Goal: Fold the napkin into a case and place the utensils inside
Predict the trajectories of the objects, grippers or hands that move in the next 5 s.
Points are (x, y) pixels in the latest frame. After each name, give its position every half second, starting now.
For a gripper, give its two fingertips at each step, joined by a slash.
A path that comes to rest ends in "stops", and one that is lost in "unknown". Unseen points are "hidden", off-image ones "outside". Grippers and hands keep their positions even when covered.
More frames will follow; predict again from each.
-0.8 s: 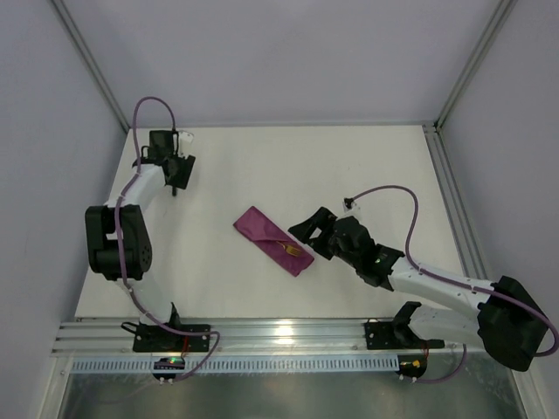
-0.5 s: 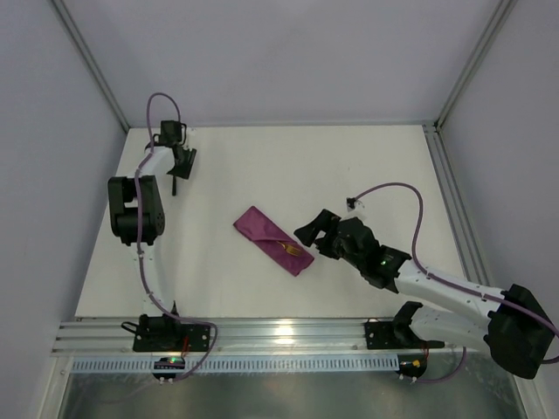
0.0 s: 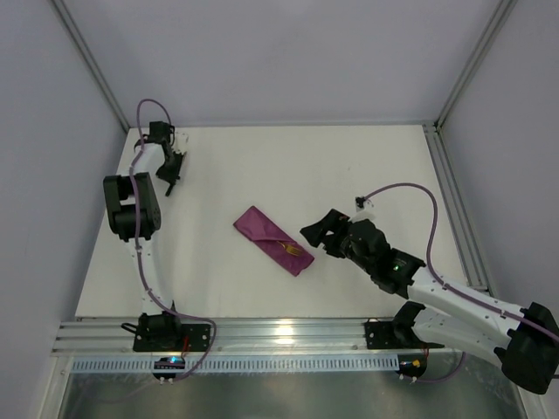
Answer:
gold knife with dark handle: (176, 172) (235, 190) (285, 258) (300, 272) (301, 271) (300, 273) (300, 273) (300, 273) (300, 272) (298, 272) (298, 262)
robot's left gripper: (175, 184)/(176, 184) (203, 205)/(203, 205) (271, 265)/(271, 265) (281, 261)/(281, 261) (281, 259)/(281, 259) (280, 261)/(280, 261) (279, 262)/(279, 262) (279, 262)/(279, 262) (280, 262)/(280, 262) (283, 254)/(279, 261) (276, 223)/(276, 235)
robot's right gripper: (302, 230)/(320, 238) (308, 229)/(330, 231) (333, 223)/(354, 226) (320, 276)/(329, 278) (317, 285)/(322, 286) (316, 286)/(320, 288) (317, 287)/(322, 288) (316, 288)/(321, 289) (314, 285)/(315, 285) (312, 281)/(312, 281) (314, 278)/(314, 278)

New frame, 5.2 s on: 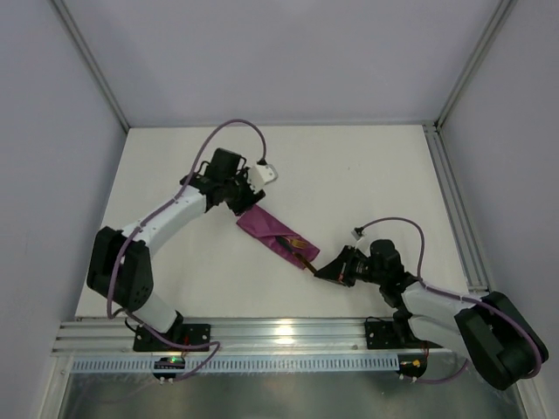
purple folded napkin: (278, 237) (278, 236) (277, 236) (276, 235) (276, 235) (276, 235) (276, 235) (276, 235) (278, 224) (283, 204) (304, 193)
gold fork: (286, 238) (285, 237) (285, 236) (284, 235) (284, 235) (284, 235) (284, 235) (284, 235) (287, 223) (292, 201) (314, 190)
gold knife with dark handle: (298, 256) (295, 254) (290, 252) (278, 245) (275, 240) (274, 238) (274, 238) (274, 238) (279, 228) (286, 207) (308, 197)
robot's left gripper: (247, 198)/(253, 209) (241, 217)/(245, 221) (243, 215)/(245, 218) (242, 215)/(246, 219) (242, 214)/(246, 218) (242, 214)/(246, 218) (240, 212)/(244, 218) (239, 214)/(244, 220) (230, 211)/(236, 217) (229, 208)/(234, 214) (224, 207)/(230, 213)
robot's right gripper: (315, 274)/(315, 274) (310, 272)/(310, 272) (303, 269)/(303, 269) (291, 263)/(291, 263) (288, 258)/(288, 258) (286, 252)/(294, 254) (302, 252)/(312, 254) (304, 255)/(314, 260) (309, 242)/(310, 242) (319, 216)/(320, 216) (341, 200)/(342, 201)

